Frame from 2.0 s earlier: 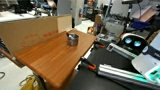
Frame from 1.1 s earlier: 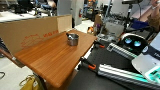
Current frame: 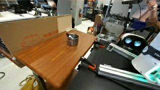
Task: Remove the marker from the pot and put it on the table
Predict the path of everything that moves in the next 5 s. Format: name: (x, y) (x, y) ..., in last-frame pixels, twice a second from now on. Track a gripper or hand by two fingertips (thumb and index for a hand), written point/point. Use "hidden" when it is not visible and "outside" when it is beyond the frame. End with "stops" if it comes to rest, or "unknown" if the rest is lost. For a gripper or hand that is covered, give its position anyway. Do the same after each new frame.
human hand holding a white controller: (151, 1)/(147, 1) (145, 9)/(141, 10) (140, 17)/(136, 17) (136, 24)/(132, 24) (134, 26)/(130, 27) outside outside outside outside outside outside
gripper: outside outside (100, 4)/(99, 8) (92, 15)/(89, 19) (86, 20)/(83, 24) (82, 25)/(78, 29) (76, 28)/(72, 32) (72, 30)/(67, 34) (70, 31)/(66, 35) (70, 34)/(67, 37) (67, 35)/(66, 36)

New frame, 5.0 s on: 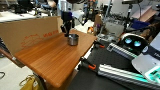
black and white marker: (71, 38) (71, 37) (70, 35) (71, 28) (75, 18) (80, 25) (84, 32) (87, 35) (87, 34) (87, 33) (86, 33)
human hand holding a white controller: outside outside (129, 29)/(125, 29) (126, 25)/(123, 25) (125, 24)/(121, 25) (124, 28)/(121, 30) (123, 33)/(120, 34) (122, 36)/(119, 37) (120, 38)/(116, 39) (117, 39)/(113, 40) (116, 41)/(112, 42)
gripper: (67, 35)/(66, 36) (67, 35)/(66, 36) (67, 30)/(65, 31) (70, 23)/(68, 24) (76, 11)/(75, 12) (83, 17)/(82, 18) (86, 26)/(85, 26) (88, 32)/(87, 32) (88, 30)/(86, 30) (86, 30)/(84, 30) (84, 30)/(83, 31)

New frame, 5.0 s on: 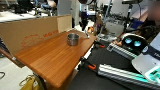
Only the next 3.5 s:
black and white marker: (86, 33) (85, 33) (84, 34) (83, 34) stops
human hand holding a white controller: (116, 41)/(112, 42) (115, 41)/(111, 43) (115, 41)/(111, 43) (114, 41)/(111, 42) (117, 32)/(112, 33) (120, 26)/(115, 26) outside outside
gripper: (84, 30)/(83, 31) (82, 31)/(81, 32) (81, 32)/(80, 33) (82, 30)/(78, 32) (81, 25)/(76, 27) (80, 14)/(75, 15) (81, 15)/(75, 16) (81, 15)/(75, 16)

